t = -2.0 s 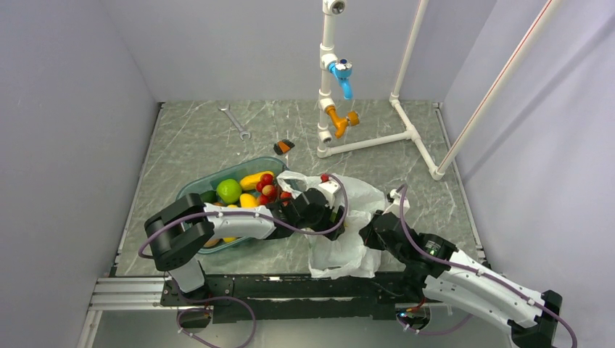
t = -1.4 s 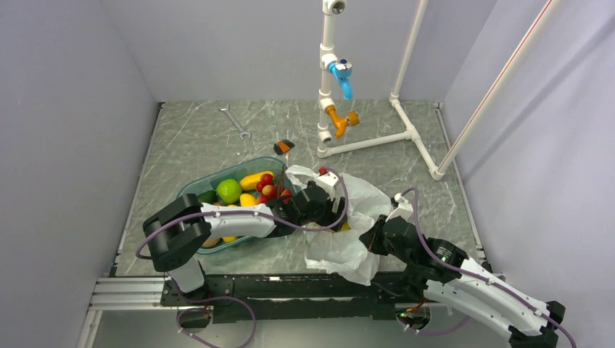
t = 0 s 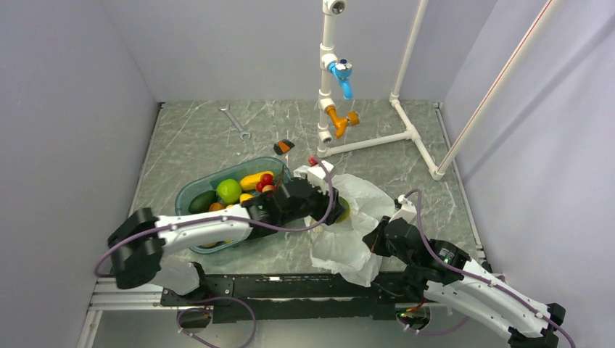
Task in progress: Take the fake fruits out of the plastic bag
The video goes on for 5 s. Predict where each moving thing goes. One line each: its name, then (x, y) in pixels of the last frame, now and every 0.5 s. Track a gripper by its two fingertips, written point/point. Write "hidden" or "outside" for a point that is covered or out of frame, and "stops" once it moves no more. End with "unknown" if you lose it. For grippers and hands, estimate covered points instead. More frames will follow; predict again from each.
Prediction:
white plastic bag: (350, 226) (348, 226) (347, 225) (344, 222) (340, 216) (343, 219) (347, 227) (350, 235) (352, 235) stops
green-orange fake citrus fruit: (338, 210) hidden hidden hidden hidden hidden hidden (212, 212) (212, 212) hidden hidden
robot's left gripper: (331, 200)/(345, 209) (272, 195)/(290, 200) (203, 205)/(222, 200) (204, 202)/(234, 194) (263, 191)/(287, 196) (303, 209)/(318, 217) (327, 214)/(339, 222) (332, 222)/(345, 232) (327, 217)/(344, 230) (336, 208)/(356, 223) (338, 212)/(353, 223)
robot's right gripper: (365, 238)/(365, 238) (365, 237)/(365, 237) (365, 237)/(365, 237) (364, 237)/(364, 237) (356, 219)/(356, 219) (357, 212)/(357, 212) (362, 243)/(363, 243) (367, 248)/(368, 248) (368, 245)/(369, 245) stops

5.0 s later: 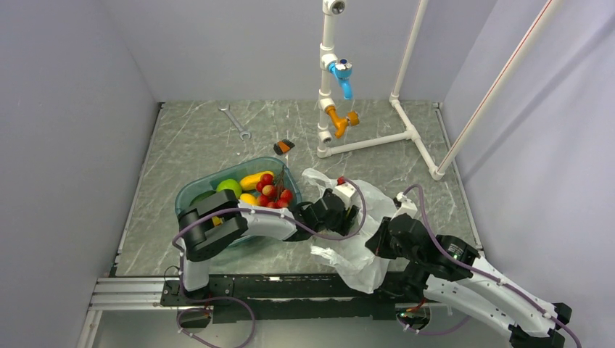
white plastic bag: (356, 232) (358, 227) (361, 222) (369, 218) (377, 217) (377, 216) (377, 215) (377, 216) (380, 214) (418, 203) (415, 209)
light green fake pear: (348, 217) (349, 223) (350, 228) (342, 221) (336, 207) hidden hidden hidden (236, 200) stops
robot's left gripper: (338, 212)/(353, 223) (343, 212)/(357, 224) (347, 221)/(358, 236) (338, 214)/(345, 226) (330, 206)/(336, 212) (259, 197)/(279, 197) (227, 196)/(250, 192) (222, 194)/(251, 186) (225, 189)/(253, 182) (212, 186)/(241, 182) (192, 188)/(220, 190)
robot's right gripper: (367, 243)/(368, 243) (368, 240)/(369, 240) (372, 233)/(372, 233) (383, 228)/(383, 228) (388, 228)/(388, 229) (388, 228)/(388, 228) (386, 228)/(387, 228) (386, 228)/(386, 228) (390, 225)/(390, 225) (412, 209)/(426, 221) (397, 195)/(423, 207)

